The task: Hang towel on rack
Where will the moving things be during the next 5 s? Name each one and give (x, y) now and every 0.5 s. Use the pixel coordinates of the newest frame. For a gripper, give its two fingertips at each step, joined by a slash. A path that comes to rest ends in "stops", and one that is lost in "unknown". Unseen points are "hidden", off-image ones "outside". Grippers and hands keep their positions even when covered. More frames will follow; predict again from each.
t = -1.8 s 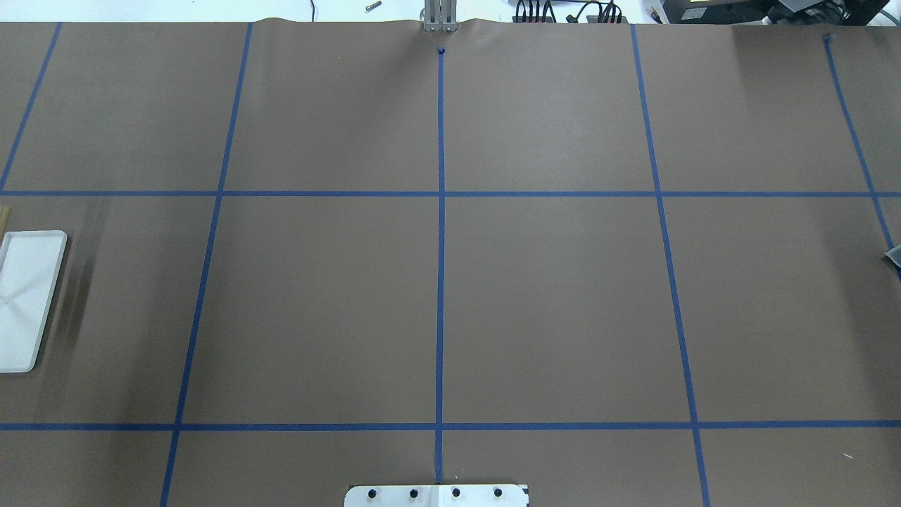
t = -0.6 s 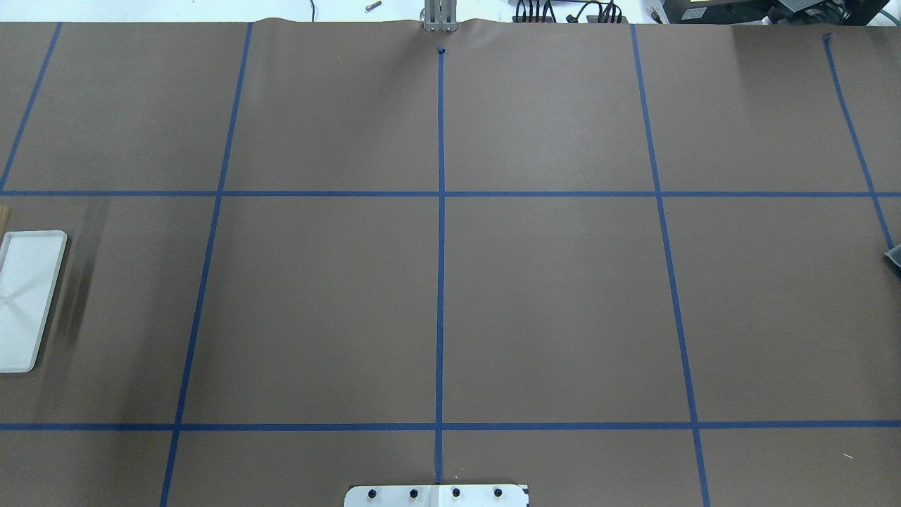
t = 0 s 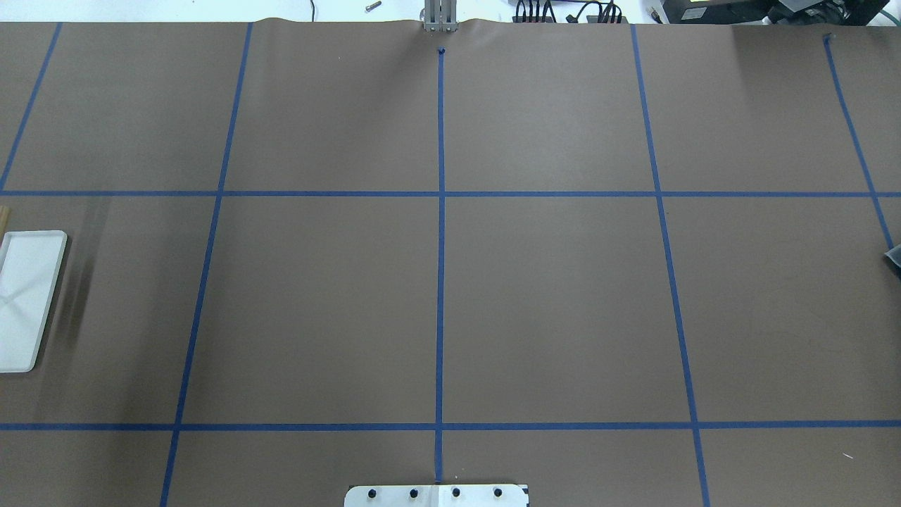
blue towel: (895, 256) (895, 256) (895, 256) (895, 256) (895, 229) (895, 200) (870, 176) (814, 159) (712, 158) (587, 195) (503, 231)
robot's left gripper: outside outside outside outside outside outside outside (39, 123)/(92, 95) (167, 124)/(214, 82) (275, 148)/(319, 97) (337, 183)/(383, 137)
robot's right gripper: outside outside outside outside outside outside outside (888, 76)/(889, 76) (762, 77)/(763, 77) (600, 126)/(602, 125) (497, 178)/(498, 177)

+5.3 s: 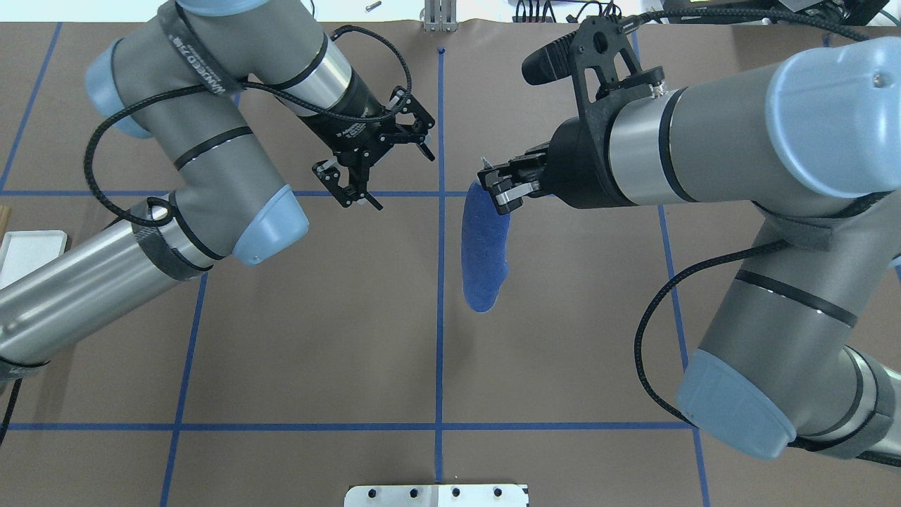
blue towel: (484, 244) (478, 252) (471, 261) (465, 270) (473, 270) (473, 270) (471, 265) (456, 241) (434, 215) (412, 189) (366, 166)
robot's left gripper: (377, 202)/(425, 158) (414, 200)/(463, 156) (440, 214)/(490, 173) (447, 228)/(492, 191) (462, 224)/(481, 209) (471, 217)/(472, 216) (468, 216)/(469, 215) (439, 200)/(440, 199) (415, 184)/(416, 183) (395, 155)/(396, 154) (340, 118)/(341, 117)
robot's right gripper: (485, 180)/(486, 179) (468, 196)/(470, 195) (459, 206)/(460, 205) (457, 208)/(459, 207) (458, 209)/(459, 208) (458, 210)/(459, 209) (459, 211)/(460, 210) (462, 212)/(463, 211) (465, 212)/(467, 211) (459, 213)/(478, 202) (462, 205)/(519, 176)

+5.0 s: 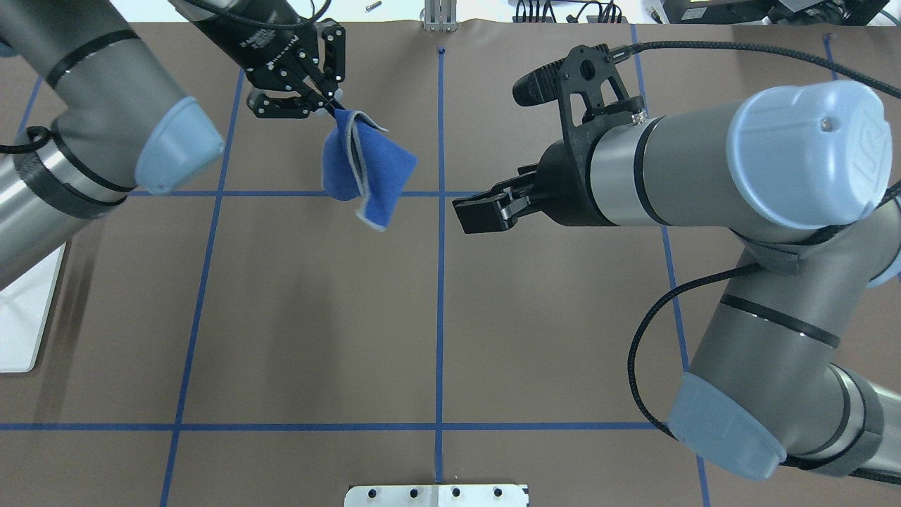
blue towel: (366, 166) (239, 162) (129, 186) (30, 209) (4, 213) hidden hidden (14, 280) (17, 270) (20, 259) (20, 259)
robot's left gripper: (340, 118)/(341, 117) (220, 105)/(221, 104) (116, 134)/(117, 134) outside outside outside outside outside outside outside outside
robot's right gripper: (462, 205)/(519, 176) (527, 155)/(587, 133) (566, 132)/(628, 114) (691, 88)/(754, 58) (768, 70)/(831, 40) (791, 64)/(854, 37) (797, 61)/(860, 34) (796, 61)/(859, 34) (791, 64)/(854, 38) (787, 68)/(850, 42) (785, 68)/(846, 44)

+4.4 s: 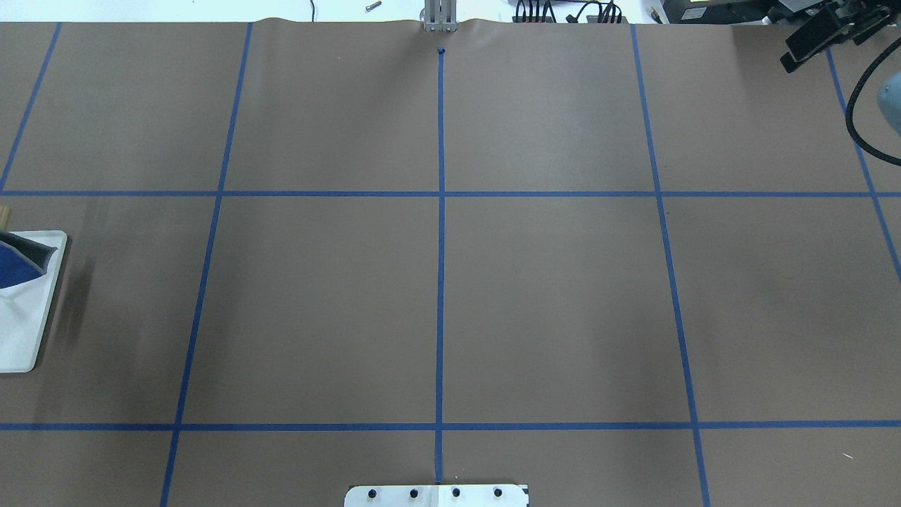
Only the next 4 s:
robot's right gripper: (788, 67)/(850, 42) (785, 68)/(847, 44) (783, 69)/(844, 45) (782, 69)/(843, 45) (782, 70)/(843, 46) (785, 69)/(846, 46) (827, 51)/(888, 32) outside outside

